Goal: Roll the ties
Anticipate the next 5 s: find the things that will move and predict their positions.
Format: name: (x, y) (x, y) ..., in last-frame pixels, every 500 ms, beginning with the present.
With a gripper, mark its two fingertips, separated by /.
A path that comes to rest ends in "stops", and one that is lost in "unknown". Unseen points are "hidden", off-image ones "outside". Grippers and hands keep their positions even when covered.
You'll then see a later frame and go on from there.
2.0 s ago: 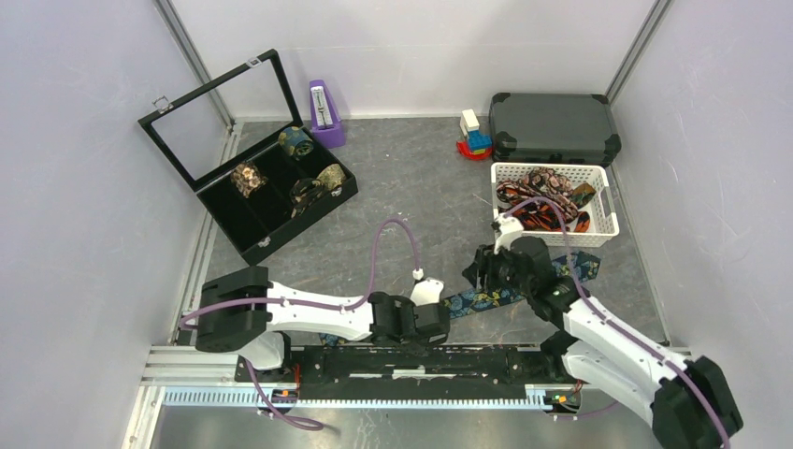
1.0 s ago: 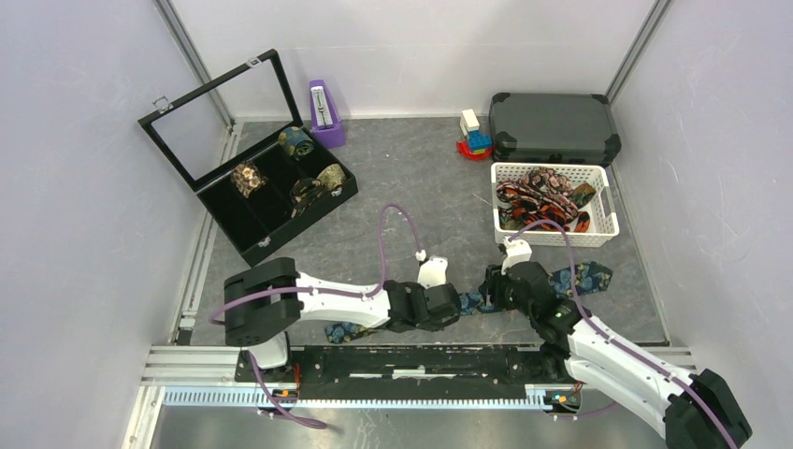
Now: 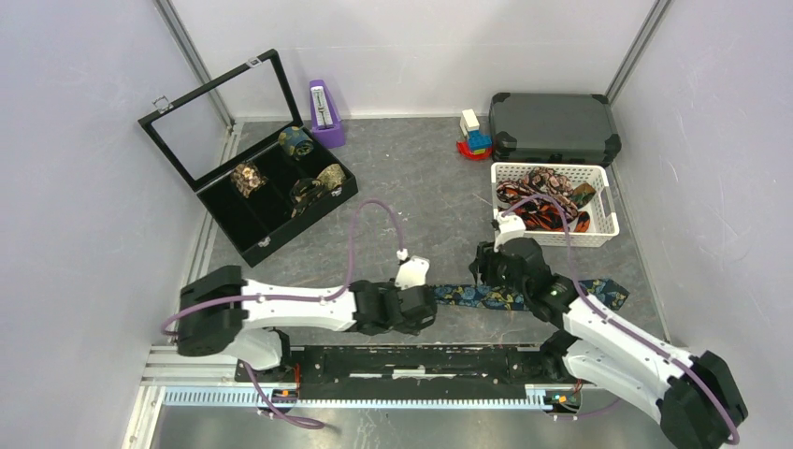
robot's left gripper: (404, 314)/(419, 319) (379, 319)/(386, 320) (380, 305)/(387, 305) (372, 301)/(381, 301) (332, 295)/(352, 292) (320, 289)/(333, 282) (328, 289)/(336, 284) (331, 284)/(331, 284) (325, 289)/(325, 289) stops
robot's right gripper: (470, 266)/(485, 263) (427, 271)/(433, 268) (423, 289)/(429, 286) (424, 289)/(429, 286) (418, 275)/(425, 271) (424, 278)/(430, 274) (426, 282)/(432, 277) (424, 285)/(430, 280) (377, 267)/(381, 263) (356, 286)/(357, 285) (352, 286)/(355, 283)

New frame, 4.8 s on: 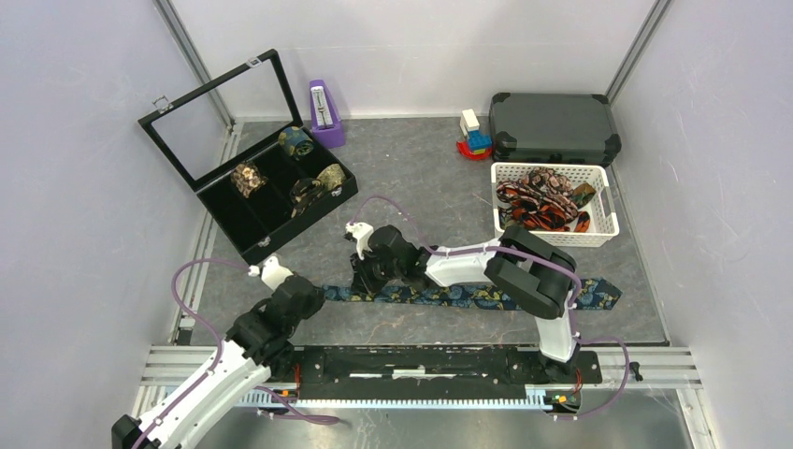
robot's right gripper: (352, 287)/(353, 287) (350, 273)/(350, 273) (344, 289)/(344, 289) (342, 287)/(342, 287) (349, 281)/(349, 281) (345, 287)/(345, 287) (340, 288)/(340, 288) (330, 290)/(330, 290) (337, 294)/(337, 294) (329, 293)/(329, 293) (344, 293)/(344, 293)

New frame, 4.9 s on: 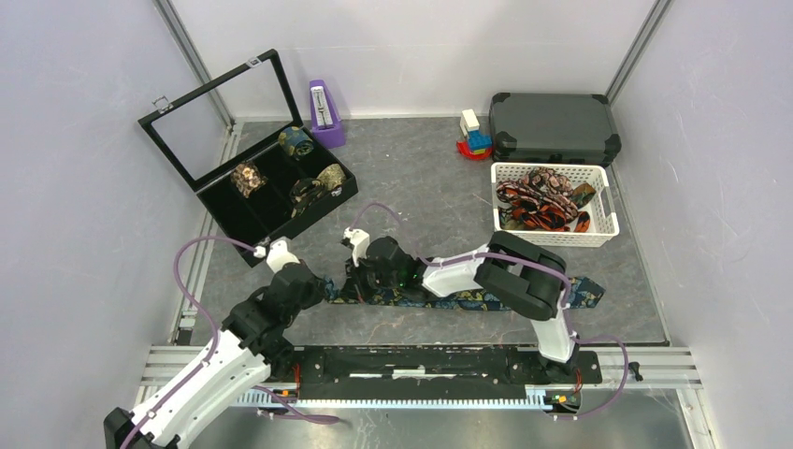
robot's left gripper: (323, 281)/(323, 281) (329, 284)/(329, 284) (330, 284)/(330, 284) (332, 285)/(332, 285) (338, 285)/(338, 285) (348, 291)/(348, 291) (346, 290)/(357, 288) (348, 292)/(348, 292) stops
robot's right gripper: (341, 294)/(341, 294) (376, 296)/(376, 296) (393, 297)/(393, 297) (393, 289)/(393, 289) (397, 293)/(397, 293) (397, 293)/(397, 293) (396, 295)/(396, 295) (375, 286)/(375, 286) (356, 295)/(356, 295) stops

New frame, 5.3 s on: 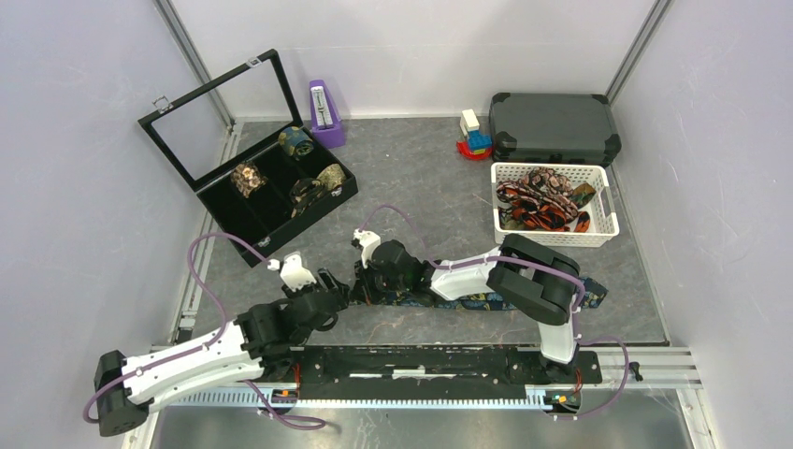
blue floral tie: (481, 298) (481, 298) (483, 297) (486, 296) (495, 296) (502, 296) (504, 296) (504, 296) (504, 296) (503, 296) (498, 296)
robot's left gripper: (324, 294)/(345, 286) (325, 295)/(340, 288) (322, 300)/(340, 293) (335, 291)/(348, 285) (338, 294)/(356, 288) (351, 287)/(364, 284) (360, 288)/(370, 285) (364, 288)/(372, 286) (368, 286)/(375, 285) (372, 285)/(373, 285) (358, 283)/(359, 283)
robot's right gripper: (351, 295)/(351, 295) (353, 293)/(353, 293) (355, 291)/(355, 291) (360, 290)/(360, 290) (372, 289)/(372, 289) (383, 288)/(383, 288) (384, 287)/(384, 287) stops

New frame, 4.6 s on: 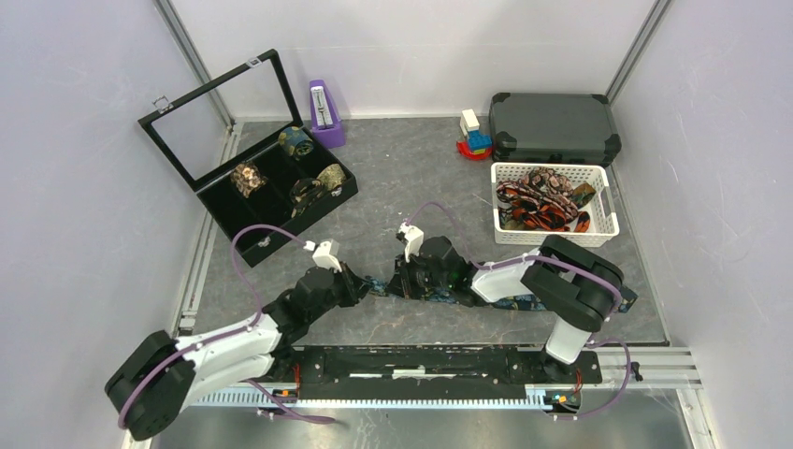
blue floral tie: (503, 296) (496, 296) (493, 296) (491, 296) (488, 295) (498, 295) (506, 295) (522, 295) stops
robot's left gripper: (370, 282)/(371, 282) (357, 284)/(358, 284) (357, 283)/(358, 283) (351, 282)/(353, 282) (346, 281)/(348, 281) (345, 280)/(346, 280) (349, 281)/(351, 281) (364, 281)/(365, 281) (366, 281)/(367, 282) (373, 281)/(374, 281) (383, 283)/(384, 283)
robot's right gripper: (386, 288)/(387, 288) (382, 286)/(382, 286) (372, 287)/(372, 287) (361, 287)/(361, 287) (361, 286)/(361, 286) (411, 279)/(411, 279) (439, 272)/(439, 272) (446, 278)/(446, 278) (442, 288)/(442, 288) stops

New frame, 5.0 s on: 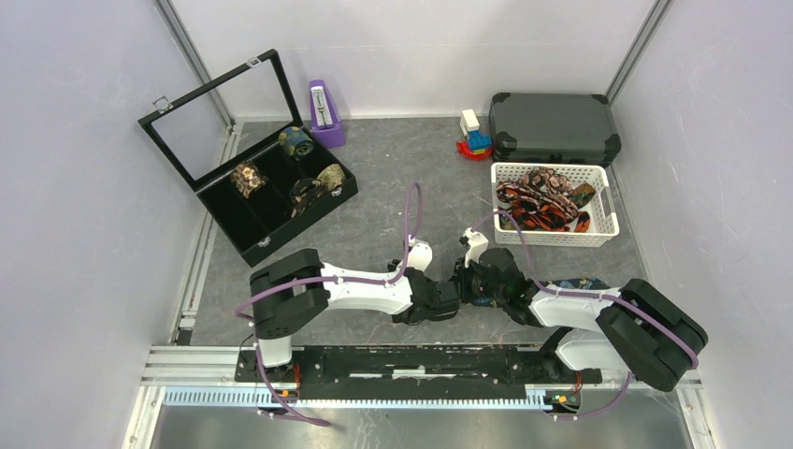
blue floral tie: (523, 295) (523, 295) (523, 295) (523, 295) (523, 295) (523, 295) (523, 295) (511, 295) (494, 295) stops
robot's left gripper: (383, 283)/(384, 284) (384, 285)/(385, 286) (379, 284)/(380, 284) (371, 284)/(379, 287) (374, 286)/(386, 291) (376, 287)/(391, 292) (377, 285)/(391, 290) (367, 275)/(390, 281) (335, 286)/(358, 287) (340, 292)/(364, 290) (345, 294)/(367, 292)
robot's right gripper: (441, 289)/(441, 289) (440, 289)/(440, 289) (440, 290)/(440, 290) (440, 290)/(440, 290) (440, 290)/(440, 290) (440, 290)/(440, 290) (441, 288)/(441, 288) (416, 286)/(422, 282) (386, 287)/(396, 281) (379, 287)/(389, 282) (379, 285)/(383, 283)

